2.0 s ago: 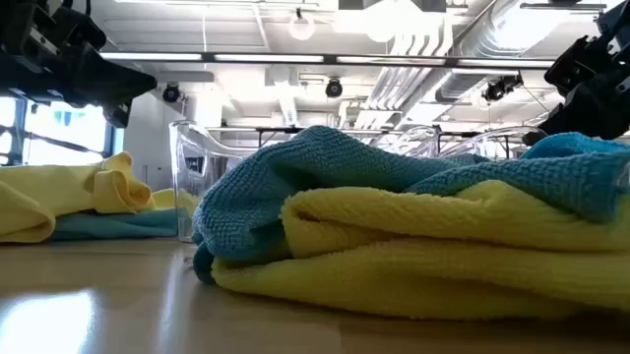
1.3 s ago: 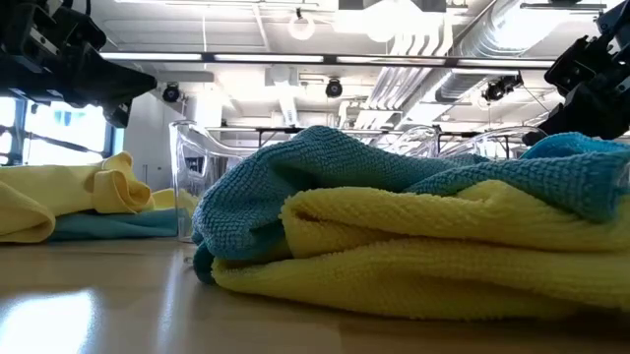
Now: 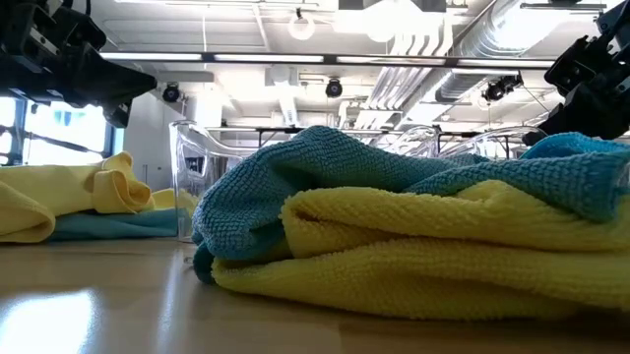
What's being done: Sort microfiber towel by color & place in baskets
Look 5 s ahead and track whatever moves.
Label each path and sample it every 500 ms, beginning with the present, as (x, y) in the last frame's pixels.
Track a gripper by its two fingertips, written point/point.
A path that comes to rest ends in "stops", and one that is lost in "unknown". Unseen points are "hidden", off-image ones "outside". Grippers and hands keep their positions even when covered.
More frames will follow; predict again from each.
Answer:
robot's right gripper: (525, 145)/(525, 145) (525, 145)/(525, 145) (525, 145)/(525, 145) (524, 145)/(524, 145) (515, 144)/(515, 144) (515, 144)/(515, 144) (509, 132)/(509, 132) (472, 70)/(472, 70) (413, 50)/(413, 50) (351, 84)/(356, 86) (318, 139)/(329, 140)

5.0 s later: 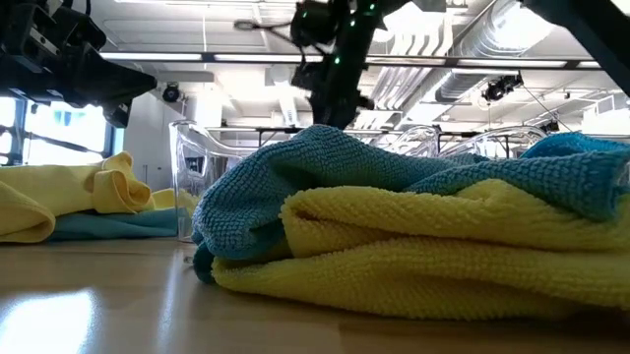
blue microfiber towel: hidden hidden hidden (372, 108) (456, 60) (501, 46) (550, 83) (603, 144) (606, 157) (602, 163) (597, 168)
robot's right gripper: (319, 143)/(329, 144) (336, 183)/(344, 182) (340, 162)/(340, 162) (364, 60)/(364, 60) outside outside (538, 10)/(538, 10) (622, 98)/(622, 98) (545, 91)/(545, 91) (566, 118)/(566, 118) (547, 145)/(548, 145)

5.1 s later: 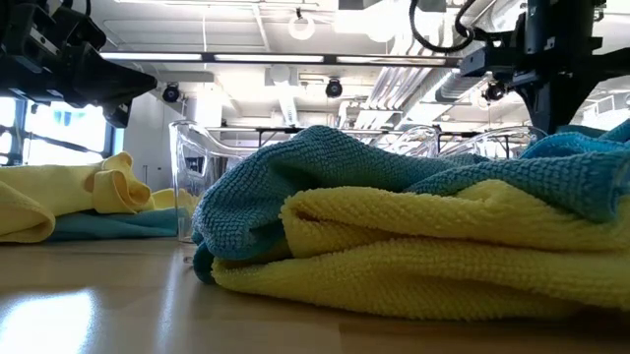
blue microfiber towel: (597, 169) (597, 184) stops
robot's left gripper: (157, 86)/(157, 86) (157, 86)/(157, 86) (157, 86)/(157, 86) (157, 86)/(157, 86) (157, 86)/(157, 86) (158, 79)/(158, 79) (163, 60)/(163, 60) (168, 88)/(168, 88) (144, 100)/(144, 100) (125, 118)/(125, 118) (101, 135)/(123, 131)
robot's right gripper: (549, 146)/(549, 146) (564, 191)/(564, 191) (556, 205)/(569, 207) (536, 175)/(561, 180) (519, 115)/(541, 122) (517, 92)/(535, 101) (520, 94)/(524, 96) (493, 57)/(493, 57) (500, 84)/(500, 84) (508, 99)/(508, 99) (509, 98)/(509, 98)

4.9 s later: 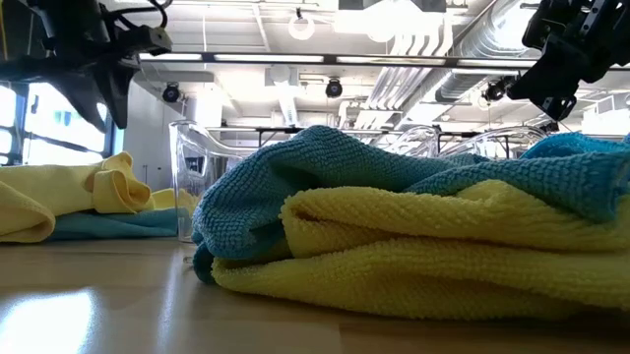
yellow microfiber towel: (61, 197) (61, 197) (61, 198) (68, 155) (132, 98) (253, 55) (329, 39) (307, 95) (300, 132) (295, 134) (294, 148)
robot's left gripper: (105, 133)/(123, 129) (76, 164)/(111, 166) (86, 182)/(97, 183) (97, 122)/(97, 122) (188, 24)/(188, 24) outside outside (340, 20)/(340, 20) (319, 64)/(319, 64) (311, 62)/(311, 62) (317, 113)/(317, 113)
robot's right gripper: (509, 98)/(509, 98) (510, 99)/(510, 99) (510, 100)/(510, 100) (513, 105)/(513, 105) (508, 108)/(508, 108) (508, 107)/(508, 108) (507, 108)/(507, 108) (507, 108)/(507, 108) (516, 122)/(516, 122) (525, 132)/(525, 132) (527, 132)/(527, 132)

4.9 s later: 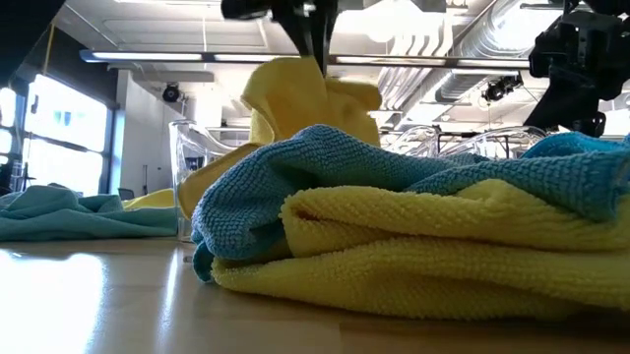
yellow microfiber towel: (295, 142) (290, 166) (287, 179) (285, 176) (284, 186) stops
robot's left gripper: (316, 85)/(316, 85) (307, 178)/(307, 178) (327, 193)/(327, 193) (310, 164)/(310, 164) (301, 204)/(301, 204) (309, 225)/(313, 225) (307, 199)/(329, 198) (313, 122)/(335, 116) (338, 102)/(356, 94) (288, 89)/(289, 89) (229, 92)/(229, 91)
robot's right gripper: (526, 131)/(526, 131) (532, 133)/(532, 133) (547, 141)/(547, 141) (551, 145)/(551, 145) (552, 145)/(552, 145) (552, 146)/(552, 146) (551, 146)/(551, 146) (551, 146)/(551, 146) (522, 118)/(522, 118) (455, 91)/(455, 91) (472, 143)/(477, 144)

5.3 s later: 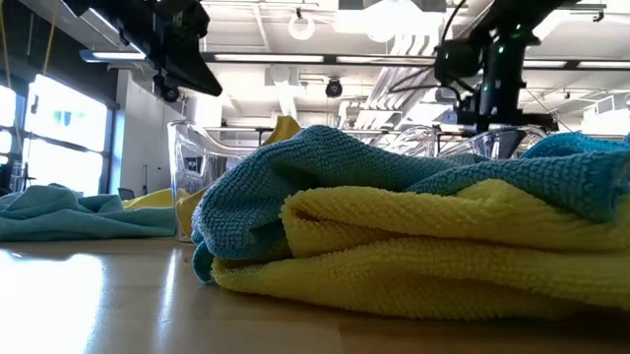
teal microfiber towel: hidden hidden (487, 187) (485, 150) (498, 105) (563, 125) (560, 158) (553, 181) (551, 179) (549, 178) (549, 183)
robot's right gripper: (479, 170)/(498, 170) (481, 208)/(507, 205) (503, 195)/(504, 195) (498, 108)/(498, 108) (500, 67)/(500, 67) (582, 103)/(582, 103) (564, 146)/(564, 146) (546, 221)/(547, 221) (527, 170)/(555, 177) (523, 110)/(545, 114) (535, 217)/(536, 217)

